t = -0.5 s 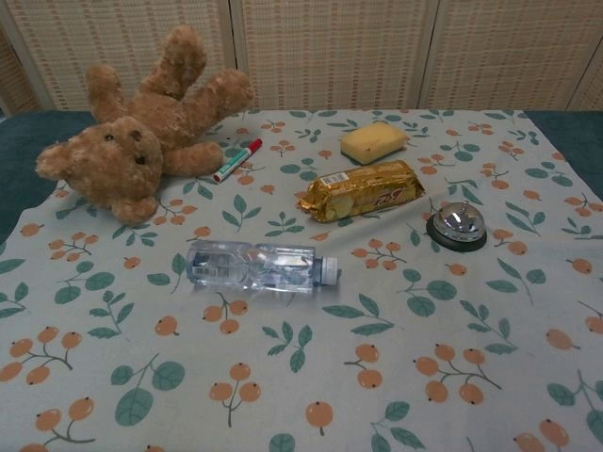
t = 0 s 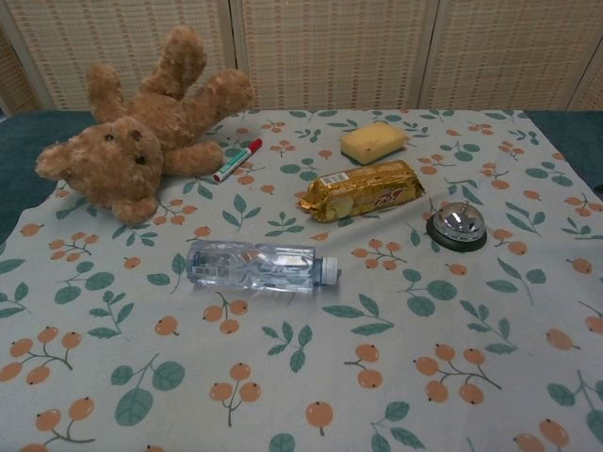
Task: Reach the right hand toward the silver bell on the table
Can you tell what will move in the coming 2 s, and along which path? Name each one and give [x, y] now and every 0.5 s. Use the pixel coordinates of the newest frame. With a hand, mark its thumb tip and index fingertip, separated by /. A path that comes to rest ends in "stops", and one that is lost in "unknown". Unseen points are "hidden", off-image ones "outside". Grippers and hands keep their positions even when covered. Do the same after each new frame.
five-fingered robot hand: outside [555, 211]/[487, 190] [495, 222]/[442, 199] [485, 228]/[429, 204] [525, 221]/[461, 195]

